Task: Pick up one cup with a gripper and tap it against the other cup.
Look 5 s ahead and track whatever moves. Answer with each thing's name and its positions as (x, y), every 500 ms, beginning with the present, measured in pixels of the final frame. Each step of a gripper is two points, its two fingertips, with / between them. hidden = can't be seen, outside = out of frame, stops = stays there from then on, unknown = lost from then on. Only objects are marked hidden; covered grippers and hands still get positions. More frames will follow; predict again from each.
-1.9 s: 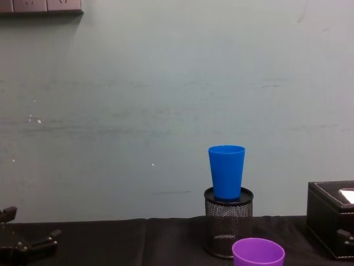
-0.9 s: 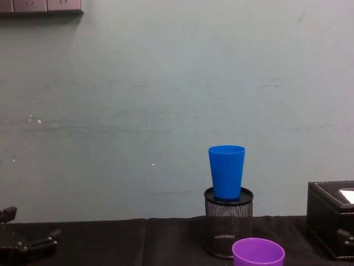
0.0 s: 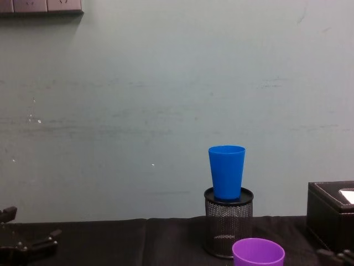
purple plastic cup: (258, 265) (258, 265) (258, 264) (261, 239) (264, 207) stops
right black gripper: (275, 265)/(320, 254) (249, 265)/(295, 250) (229, 265)/(273, 247) (233, 235)/(271, 220) (236, 195)/(273, 183) stops

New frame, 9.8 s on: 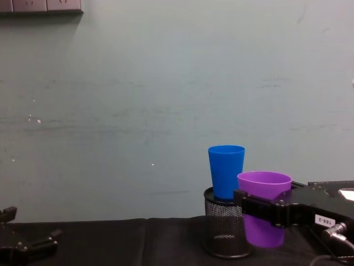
purple plastic cup: (264, 209) (264, 207) (245, 193) (237, 188) (238, 186) stops
right black gripper: (236, 197)/(273, 185) (236, 195)/(273, 183) (220, 182)/(250, 173) (212, 178)/(240, 171) (215, 176)/(241, 168) stops

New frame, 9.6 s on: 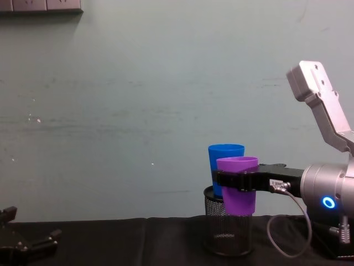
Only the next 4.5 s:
purple plastic cup: (238, 186) (238, 186) (238, 186) (238, 186) (238, 186) (238, 186) (246, 217) (254, 248) (260, 263) (261, 265)
right black gripper: (215, 176)/(241, 168) (215, 176)/(241, 168) (215, 176)/(241, 168) (215, 176)/(241, 168) (215, 176)/(241, 168) (215, 176)/(241, 168) (219, 211)/(254, 198) (224, 247)/(267, 229) (232, 238)/(280, 219) (285, 209)/(326, 193)

